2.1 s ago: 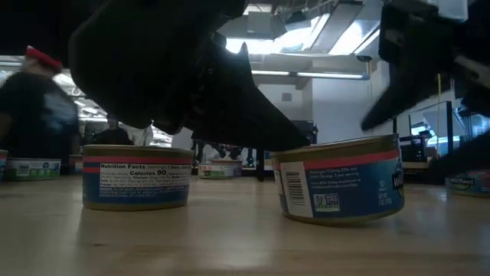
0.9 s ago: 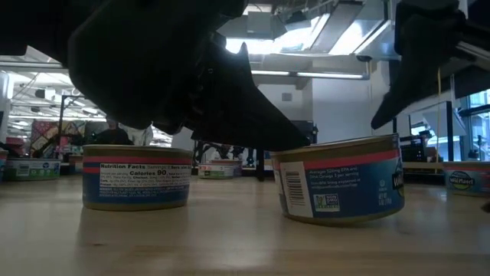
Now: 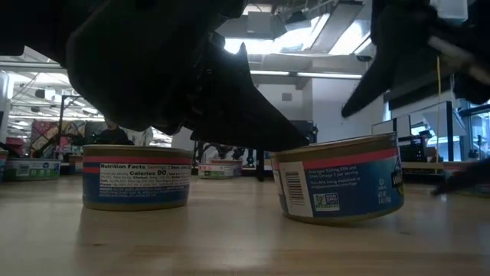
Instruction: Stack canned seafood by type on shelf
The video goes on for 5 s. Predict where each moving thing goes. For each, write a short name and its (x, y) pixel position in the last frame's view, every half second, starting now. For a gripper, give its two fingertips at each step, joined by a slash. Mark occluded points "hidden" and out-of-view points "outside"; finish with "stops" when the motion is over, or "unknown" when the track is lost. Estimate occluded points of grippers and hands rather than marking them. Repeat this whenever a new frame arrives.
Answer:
blue tuna can with red stripe: (338, 179) (337, 178) (337, 177) (330, 157) (322, 111) (315, 100) (304, 117) (292, 139) (289, 140) (285, 142) (286, 146)
robot's left gripper: (286, 184)/(286, 185) (288, 182)/(289, 182) (288, 182)/(289, 182) (284, 172)/(284, 173) (258, 128)/(258, 128) (241, 145)/(242, 145) (238, 147)/(238, 147) stops
robot's right gripper: (432, 166)/(344, 92) (388, 193)/(322, 113) (369, 190)/(306, 114) (358, 163)/(316, 118) (345, 94)/(322, 75) (321, 85)/(316, 73) (307, 115)/(305, 105) (291, 134)/(291, 124) (285, 139)/(286, 128) (284, 143)/(285, 127) (286, 143)/(287, 128)

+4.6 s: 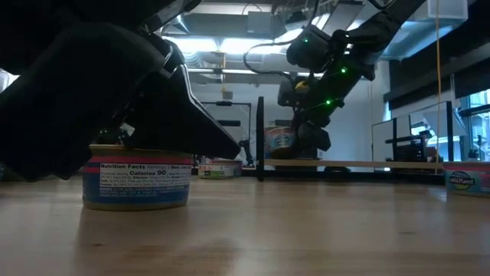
blue tuna can with pink stripes: (137, 177) (137, 177) (137, 177) (137, 177) (137, 177) (199, 180) (254, 180) (287, 182) (313, 183) stops
robot's left gripper: (235, 149)/(236, 150) (236, 149)/(236, 150) (238, 148)/(238, 148) (186, 47)/(186, 47) (147, 137)/(147, 137) (208, 162)/(208, 162) (262, 164)/(262, 164) (317, 127)/(317, 127) (235, 138)/(235, 138) (241, 134)/(241, 134) (241, 133)/(241, 133)
robot's right gripper: (286, 145)/(286, 129) (289, 147)/(290, 132) (302, 117)/(301, 104) (350, 71)/(331, 76) (374, 80)/(340, 93) (383, 96)/(344, 106) (383, 96)/(344, 106) (380, 96)/(343, 106) (358, 75)/(333, 93) (346, 124)/(326, 131) (354, 139)/(332, 141)

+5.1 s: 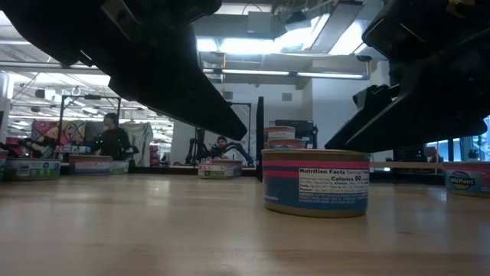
blue tuna can with pink stripes: (315, 183) (328, 182) (332, 179) (338, 174) (339, 176) (340, 178) (340, 178) (340, 178) (340, 178) (341, 176) (347, 169)
robot's left gripper: (242, 133)/(242, 133) (246, 135)/(247, 135) (248, 132)/(245, 139) (267, 118)/(253, 141) (288, 129)/(265, 175) (295, 138)/(270, 187) (291, 119)/(262, 174) (291, 125)/(279, 163) (298, 111)/(289, 142) (301, 101)/(287, 150) (294, 111)/(309, 129)
robot's right gripper: (356, 142)/(334, 143) (374, 156)/(348, 154) (387, 155)/(359, 150) (389, 157)/(360, 151) (389, 157)/(361, 151) (389, 158)/(361, 152) (389, 158)/(361, 152) (389, 158)/(361, 152) (389, 158)/(361, 152) (395, 158)/(365, 151) (400, 158)/(370, 150)

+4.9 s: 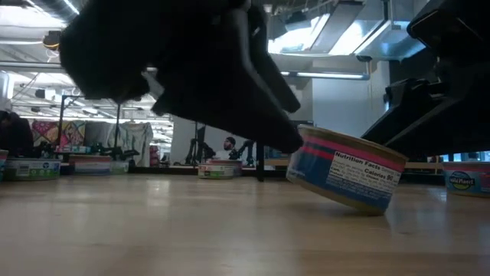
blue tuna can with pink stripes: (347, 169) (347, 169) (347, 169) (347, 169) (349, 164) (346, 125) (330, 66) (317, 46) (311, 53) (299, 83) (292, 110)
robot's left gripper: (295, 106)/(294, 142) (309, 98)/(316, 126) (315, 109)/(273, 178) (330, 120)/(297, 187) (341, 140)/(320, 197) (336, 122)/(342, 149) (322, 36)/(337, 39) (315, 39)/(323, 48) (306, 40)/(315, 50) (292, 77)/(300, 86) (287, 102)/(293, 113)
robot's right gripper: (400, 158)/(370, 150) (400, 159)/(370, 150) (400, 159)/(370, 150) (401, 159)/(370, 150) (400, 160)/(370, 151) (463, 55)/(411, 73) outside outside/(488, 65) outside/(483, 69) outside/(472, 89) outside/(466, 91)

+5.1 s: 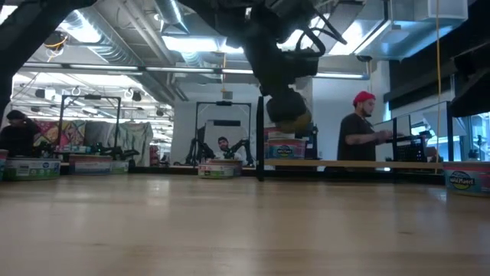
blue tuna can with pink stripes: (292, 113) (293, 120) (290, 123) (286, 124) (286, 126) (287, 128) stops
robot's left gripper: (287, 105)/(291, 116) (292, 116)/(292, 128) (287, 113)/(286, 126) (282, 114)/(281, 131) (287, 111)/(287, 130) (287, 111)/(289, 130) (289, 110)/(291, 129) (288, 97)/(292, 116) (270, 41)/(281, 51) (184, 30)/(190, 37) (49, 24)/(21, 2)

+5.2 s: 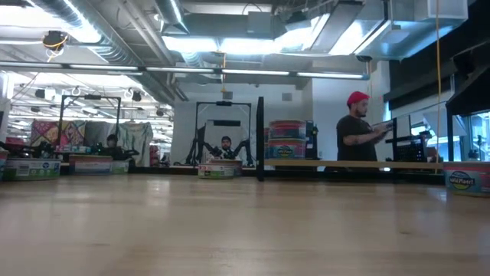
green and white seafood can: hidden hidden hidden (2, 182) (56, 184) (148, 187) (239, 190) (257, 191) (257, 191) (257, 191) (265, 191)
robot's left gripper: outside outside outside outside (77, 172)/(77, 172) (199, 172)/(199, 172) (276, 154)/(276, 154) (176, 101)/(176, 101) (162, 164)/(162, 164) (169, 161)/(169, 161) (173, 161)/(173, 161)
robot's right gripper: outside/(464, 88) outside/(467, 88) outside/(466, 88) outside/(464, 87) outside/(464, 87) outside/(465, 87) outside/(464, 87) (481, 29)/(418, 63) (324, 52)/(305, 79) (286, 123)/(273, 131) (312, 147)/(295, 147)

